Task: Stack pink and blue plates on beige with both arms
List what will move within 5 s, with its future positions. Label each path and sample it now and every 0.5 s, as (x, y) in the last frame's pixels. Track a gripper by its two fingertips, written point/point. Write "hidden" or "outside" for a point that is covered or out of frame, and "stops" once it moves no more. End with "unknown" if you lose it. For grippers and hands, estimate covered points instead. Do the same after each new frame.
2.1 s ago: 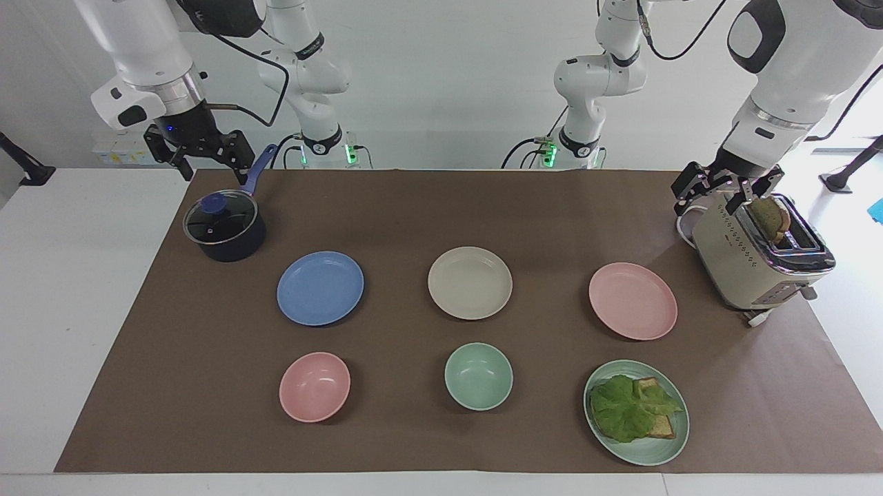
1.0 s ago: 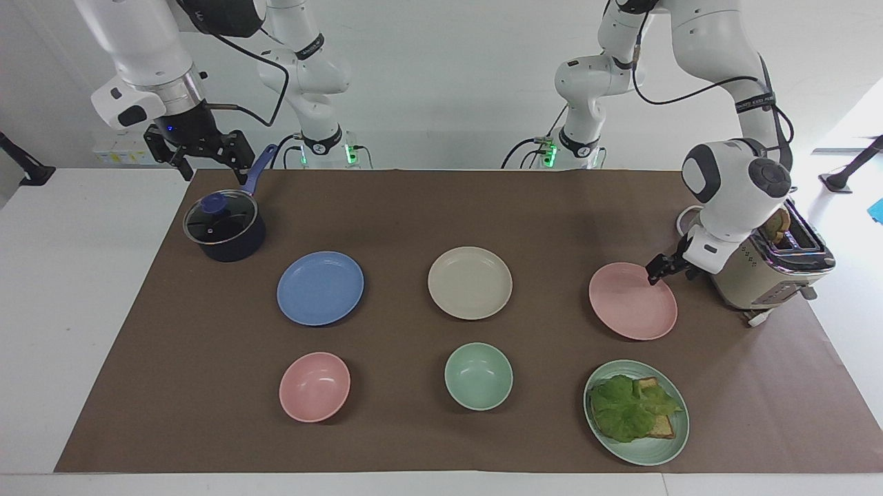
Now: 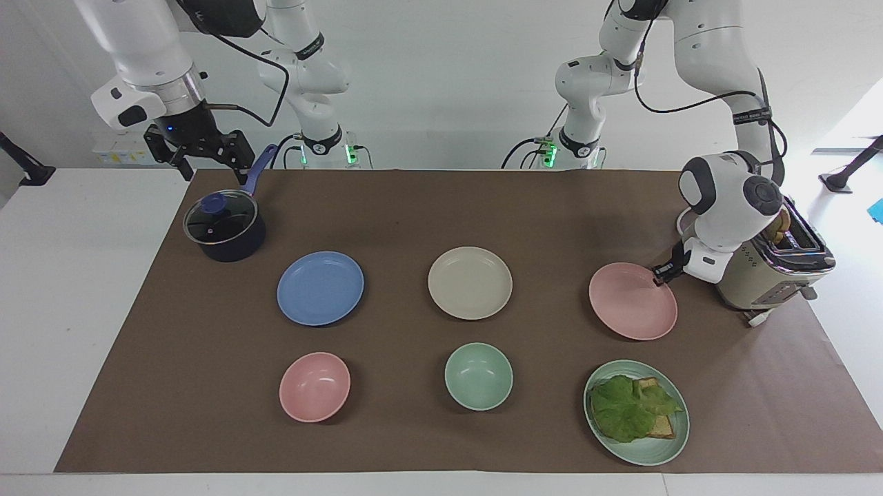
pink plate: (633, 300) (619, 275) (544, 272) (483, 276) (479, 281) (470, 281) stops
robot's left gripper: (663, 281)/(664, 280) (656, 256)/(658, 256) (564, 242)/(565, 242) (520, 261)/(521, 260) (511, 265)/(519, 262) (554, 268)/(587, 259) (659, 227)/(702, 226) (676, 197)/(722, 196) stops
robot's right gripper: (191, 177)/(241, 181) (191, 177)/(241, 181) (191, 177)/(241, 181) (191, 177)/(241, 181) (190, 177)/(241, 181) (190, 177)/(241, 181) (190, 177)/(241, 181) (189, 180)/(240, 184) (207, 215)/(255, 219) (240, 274)/(281, 275) (259, 285)/(294, 284)

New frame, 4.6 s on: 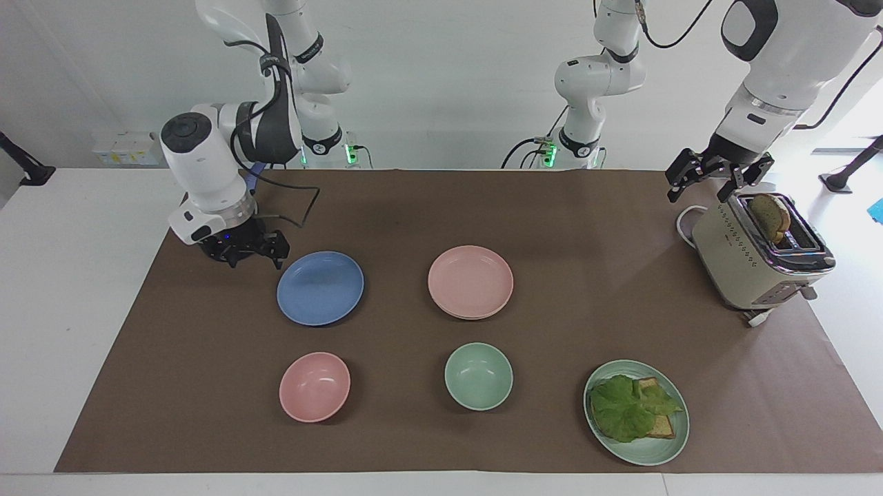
blue plate: (320, 288) (320, 288) (320, 288) (327, 287) (339, 283) (393, 278) (448, 269) (467, 268) stops
robot's right gripper: (246, 280)/(286, 281) (260, 289)/(293, 287) (268, 297)/(288, 294) (288, 289)/(290, 289) (298, 286)/(300, 285) (363, 276)/(365, 276) (415, 263)/(417, 262) (428, 268)/(430, 268) (431, 268)/(433, 267) (423, 271)/(442, 267) (375, 278)/(411, 273)

